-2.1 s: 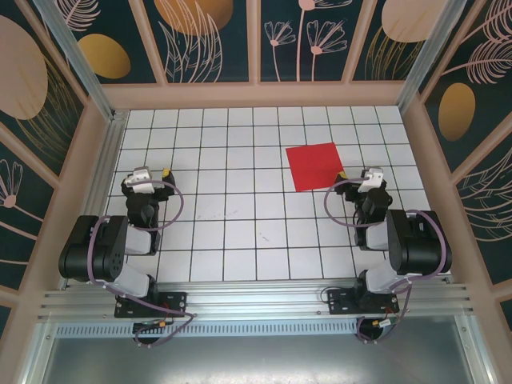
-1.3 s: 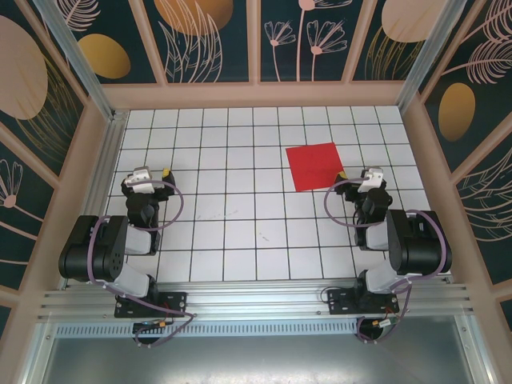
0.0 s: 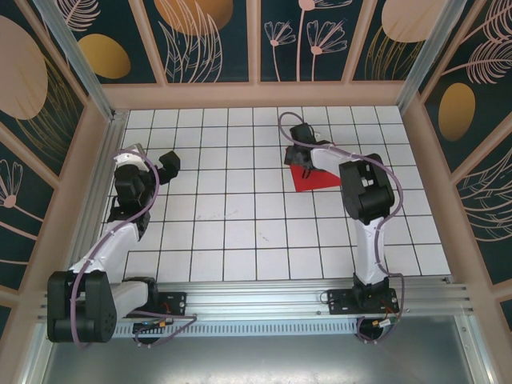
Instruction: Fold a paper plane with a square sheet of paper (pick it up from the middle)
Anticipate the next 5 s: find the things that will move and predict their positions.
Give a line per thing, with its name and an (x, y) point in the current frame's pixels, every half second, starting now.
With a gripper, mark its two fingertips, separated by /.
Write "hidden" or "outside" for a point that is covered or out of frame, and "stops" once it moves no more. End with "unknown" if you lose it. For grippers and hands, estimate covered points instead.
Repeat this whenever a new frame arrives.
red square sheet of paper: (315, 167) (294, 182) (273, 197) (264, 203) (264, 203) (264, 203) (264, 202) (266, 202) (261, 194) (249, 186) (246, 186)
robot's left gripper: (149, 162)/(172, 153) (153, 164)/(175, 155) (166, 174)/(185, 164) (167, 179)/(186, 168) (168, 182)/(186, 171) (168, 183)/(186, 172) (168, 184)/(186, 173) (170, 187)/(188, 176) (188, 196)/(203, 185) (213, 195)/(223, 187) (225, 190)/(231, 186)
robot's right gripper: (294, 158)/(319, 163) (288, 163)/(311, 166) (241, 201)/(266, 201) (250, 202)/(275, 193) (252, 205)/(276, 195) (255, 205)/(274, 197) (258, 203)/(273, 197) (262, 199)/(272, 198) (261, 190)/(268, 190) (251, 179)/(257, 180) (246, 183)/(251, 183)

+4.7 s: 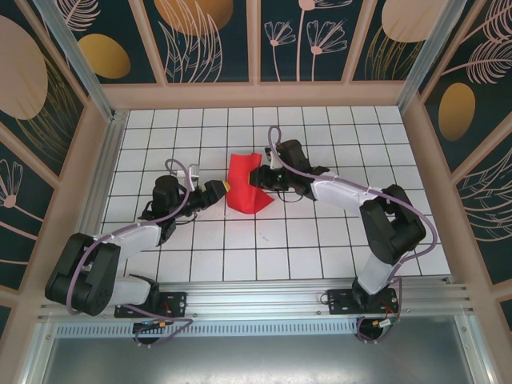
red square sheet of paper: (247, 185) (245, 187) (230, 175) (211, 162) (238, 172) (259, 181) (261, 187) (262, 189) stops
robot's left gripper: (221, 192)/(229, 186) (226, 190)/(230, 187) (220, 180)/(220, 180) (194, 146)/(195, 146) (242, 173)/(243, 173) (251, 180)/(252, 180) (252, 185)/(253, 185) (258, 184)/(258, 184) (256, 188)/(256, 188) (254, 188)/(256, 187) (241, 175)/(248, 171)
robot's right gripper: (249, 180)/(255, 181) (245, 183)/(251, 184) (247, 171)/(264, 173) (260, 164)/(282, 167) (276, 164)/(299, 170) (280, 169)/(302, 176) (275, 183)/(294, 191) (268, 185)/(284, 192) (269, 189)/(281, 193) stops

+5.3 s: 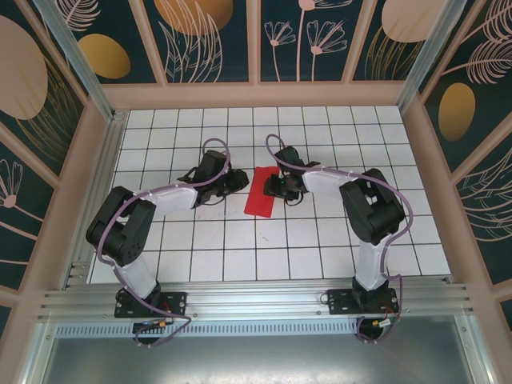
robot's left gripper: (239, 183)/(246, 180) (233, 187)/(240, 183) (234, 187)/(241, 183) (244, 186)/(248, 184) (248, 190)/(251, 188) (252, 186)/(255, 185) (255, 188)/(258, 186) stops
robot's right gripper: (268, 192)/(279, 194) (269, 192)/(279, 195) (269, 192)/(279, 195) (269, 192)/(280, 195) (269, 192)/(280, 195) (268, 192)/(280, 195) (268, 192)/(280, 195) (268, 192)/(280, 195) (269, 189)/(281, 192) (265, 188)/(267, 188) (271, 196)/(273, 196)

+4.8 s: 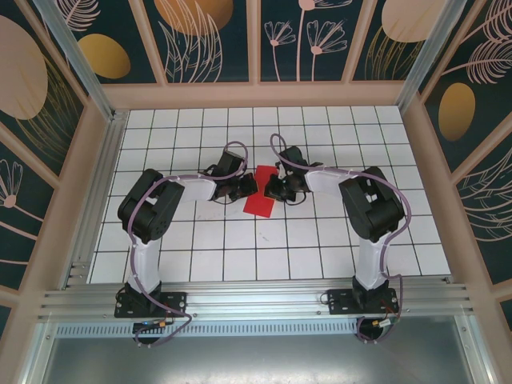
robot's right gripper: (266, 195)/(268, 196) (270, 196)/(272, 197) (267, 204)/(269, 205) (264, 212)/(266, 213) (266, 214)/(268, 215) (266, 185)/(269, 186) (273, 186)/(275, 187) (273, 180)/(275, 181) (274, 171)/(277, 172) (277, 171)/(279, 173) (271, 182)/(273, 183)

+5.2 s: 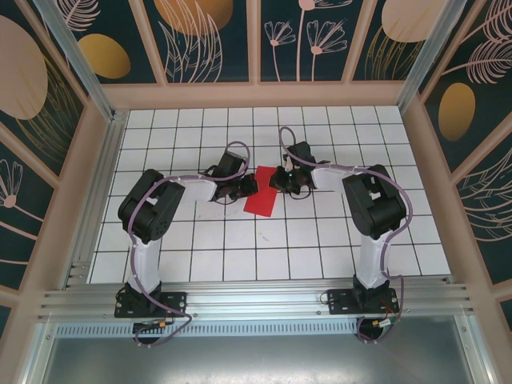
robot's left gripper: (255, 189)/(255, 189) (254, 192)/(255, 191) (263, 195)/(265, 195) (267, 209)/(268, 208) (267, 209)/(267, 209) (265, 203)/(267, 203) (264, 207)/(264, 206) stops
robot's right gripper: (271, 185)/(273, 186) (272, 188)/(273, 189) (270, 188)/(272, 189) (270, 188)/(272, 189) (270, 188)/(272, 190) (269, 190)/(270, 191) (267, 191)/(269, 192) (267, 198)/(268, 198) (273, 189)/(274, 189) (280, 178)/(281, 178) (289, 169)/(290, 169)

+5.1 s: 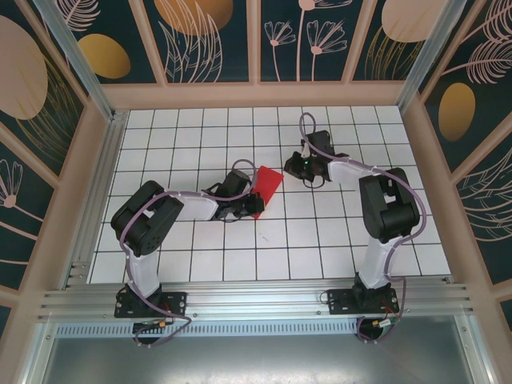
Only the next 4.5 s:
robot's left gripper: (262, 208)/(262, 208) (262, 208)/(262, 208) (261, 209)/(262, 209) (265, 202)/(266, 202) (261, 213)/(262, 213) (261, 218)/(262, 218) (254, 215)/(258, 215) (231, 209)/(241, 205) stops
robot's right gripper: (286, 169)/(287, 170) (272, 186)/(273, 187) (272, 186)/(273, 187) (271, 186)/(272, 187) (271, 186)/(272, 187) (271, 186)/(272, 187) (269, 184)/(272, 186) (266, 177)/(271, 179) (267, 182)/(273, 184) (268, 182)/(274, 185)

